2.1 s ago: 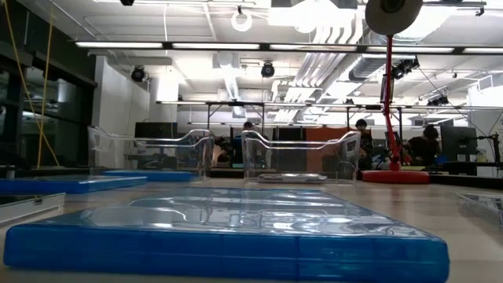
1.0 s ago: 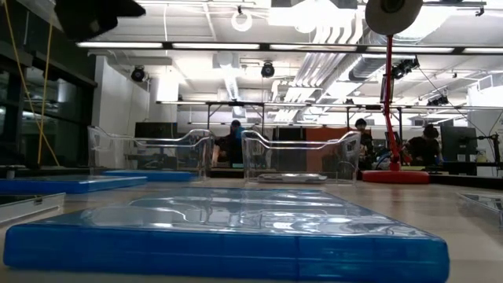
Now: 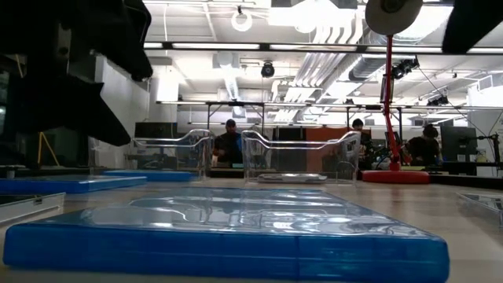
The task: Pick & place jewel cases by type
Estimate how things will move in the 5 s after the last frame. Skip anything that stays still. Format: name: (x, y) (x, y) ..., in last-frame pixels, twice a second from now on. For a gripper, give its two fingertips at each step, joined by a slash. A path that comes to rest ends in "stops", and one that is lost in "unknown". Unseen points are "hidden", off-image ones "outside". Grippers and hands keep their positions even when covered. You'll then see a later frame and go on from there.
blue plastic disc case: (234, 226) (234, 226) (234, 226) (233, 225) (231, 224) (228, 223) (232, 188) (227, 186) (232, 175) (244, 154) (249, 97)
robot's left gripper: (124, 116)/(144, 44) (108, 136)/(118, 66) (122, 138)/(133, 76) (161, 162)/(185, 119) (158, 197)/(186, 156) (201, 169)/(229, 111) (237, 105)/(258, 8) (224, 121)/(242, 28) (219, 113)/(225, 72) (205, 100)/(204, 88) (220, 34)/(216, 21)
robot's right gripper: (404, 8)/(447, 49) (347, 64)/(403, 92) (357, 153)/(430, 172) (364, 170)/(442, 187) (354, 251)/(445, 266) (243, 246)/(342, 274) (235, 242)/(330, 268) (243, 246)/(334, 268) (264, 257)/(358, 277) (424, 90)/outside outside

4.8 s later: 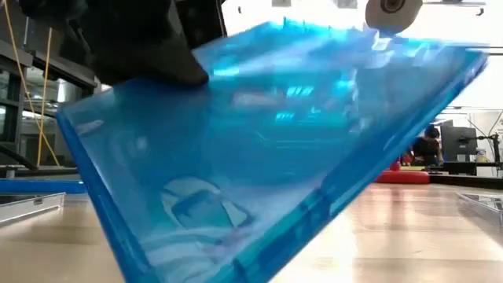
blue plastic disc case: (255, 135) (240, 39) (240, 9) (224, 6) (214, 3) (224, 3) (240, 7) (254, 8) (281, 10) (317, 14) (310, 11)
robot's left gripper: (199, 71)/(195, 58) outside outside outside outside outside outside outside outside outside outside

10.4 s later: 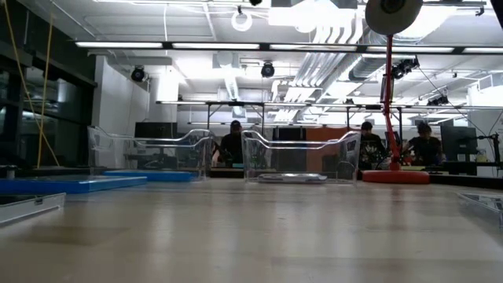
blue plastic disc case: hidden hidden (160, 80) (160, 101) (161, 111) (153, 132) (148, 140) (150, 146) stops
robot's right gripper: outside (208, 26)/(209, 27) (187, 69)/(187, 71) (187, 88)/(187, 89) (188, 94)/(189, 95) (181, 115)/(182, 116) (176, 122)/(177, 124) (179, 127)/(181, 129) (176, 122)/(181, 129) (172, 115)/(177, 123) (168, 108)/(178, 126)

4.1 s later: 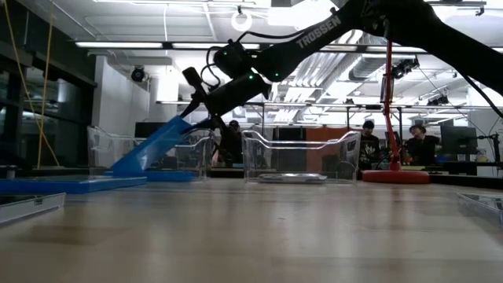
blue plastic disc case: (151, 146) (150, 146) (150, 146) (150, 145) (151, 144) (151, 156) (151, 169) stops
robot's right gripper: (176, 121)/(181, 129) (172, 114)/(177, 123) (168, 108)/(179, 127) (169, 106)/(179, 126) (176, 97)/(184, 117) (179, 91)/(186, 112) (186, 51)/(191, 73) outside outside outside outside

